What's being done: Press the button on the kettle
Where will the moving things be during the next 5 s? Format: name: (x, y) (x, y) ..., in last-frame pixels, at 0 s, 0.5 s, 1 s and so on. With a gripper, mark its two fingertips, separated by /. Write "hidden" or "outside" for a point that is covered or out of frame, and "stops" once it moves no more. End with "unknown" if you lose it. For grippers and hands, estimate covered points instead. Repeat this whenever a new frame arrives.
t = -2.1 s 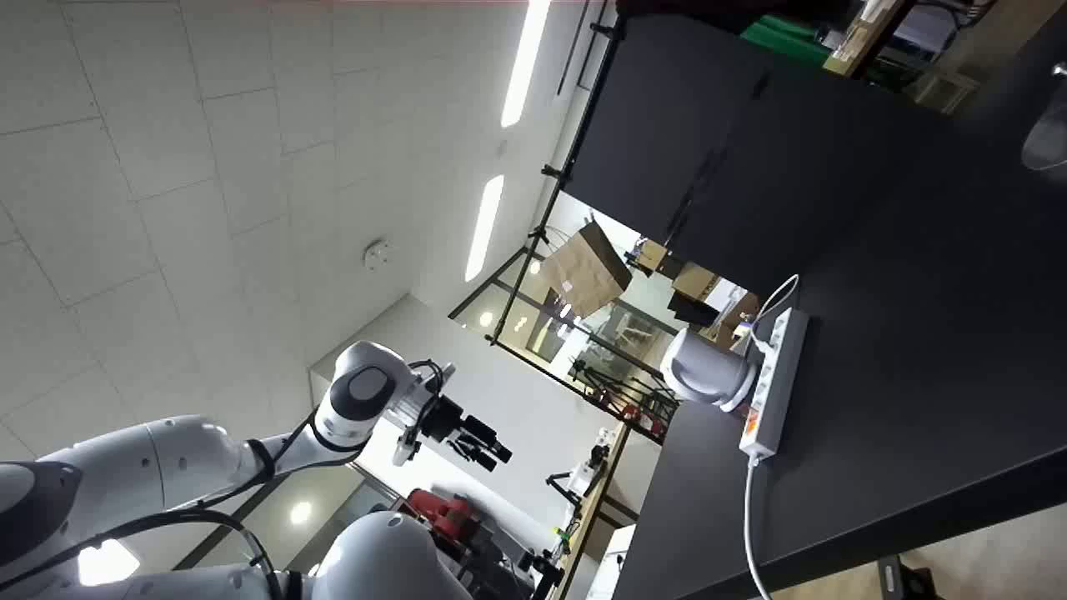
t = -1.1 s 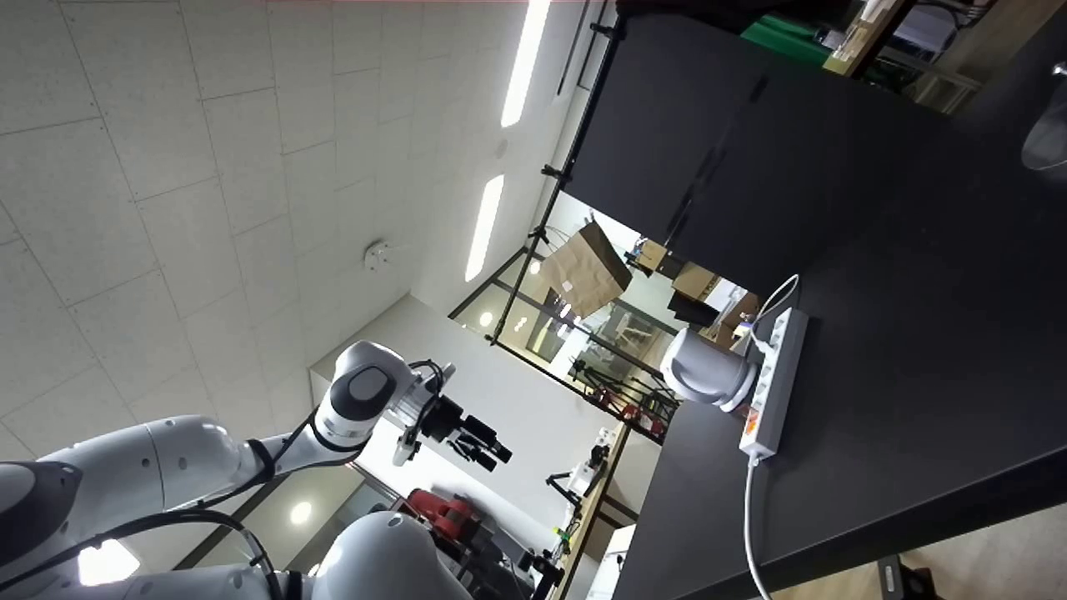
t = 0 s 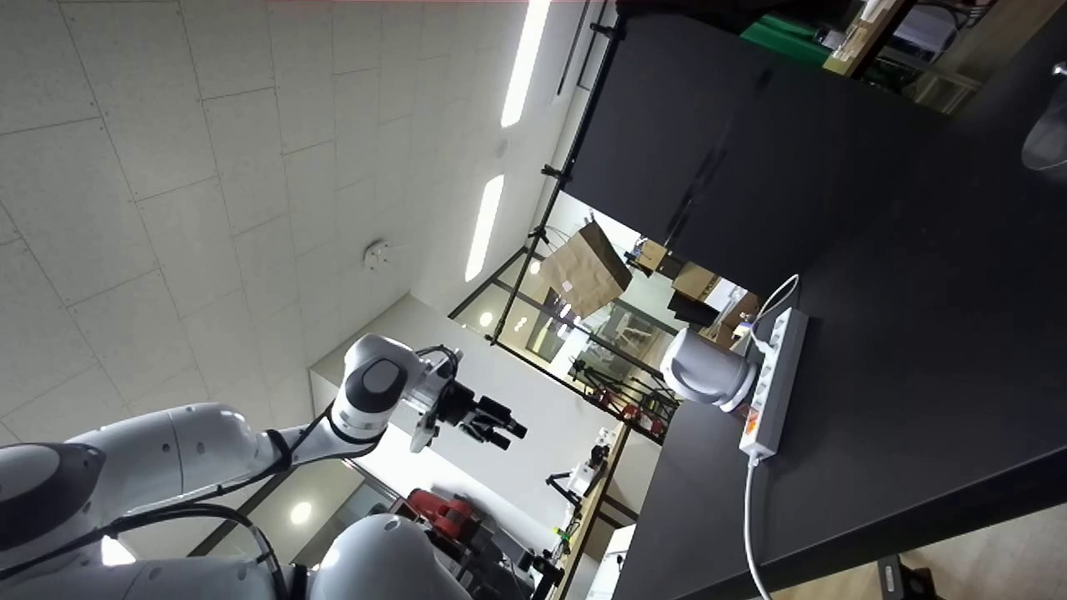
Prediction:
gripper: (523, 435)/(508, 447) (570, 367)/(554, 382) (596, 345)/(588, 353) (600, 351)/(600, 351) (602, 350)/(602, 350) (605, 350)/(605, 350) (625, 354)/(624, 354) (644, 361)/(644, 361) (652, 365)/(652, 365) (660, 366)/(660, 366) (663, 366)/(663, 366)

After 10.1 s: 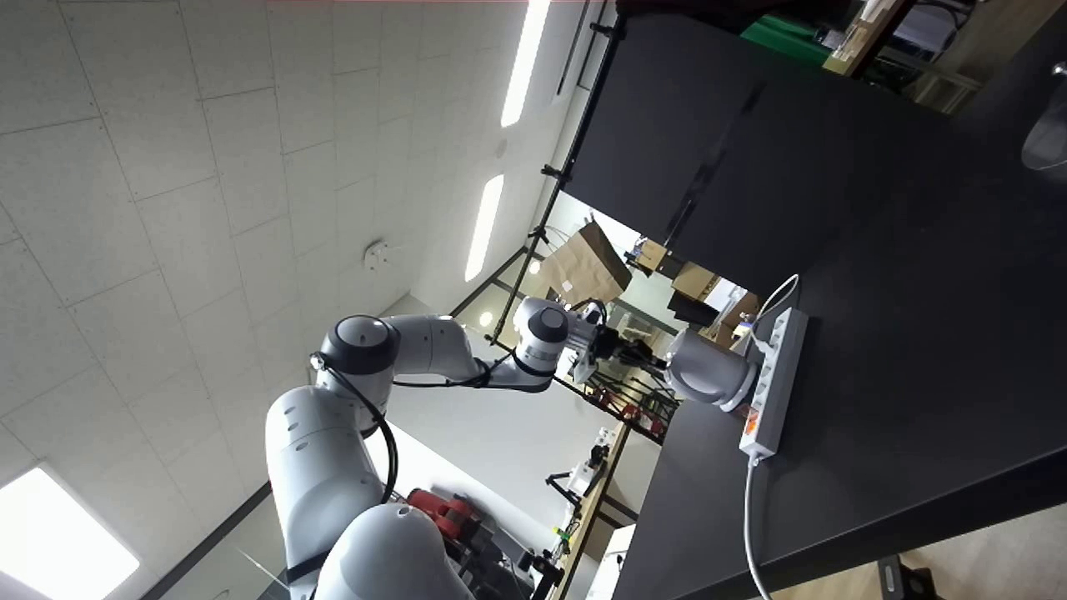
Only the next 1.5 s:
gripper: (665, 367)/(665, 367) (667, 363)/(667, 364) (664, 362)/(664, 362) (643, 350)/(643, 351)

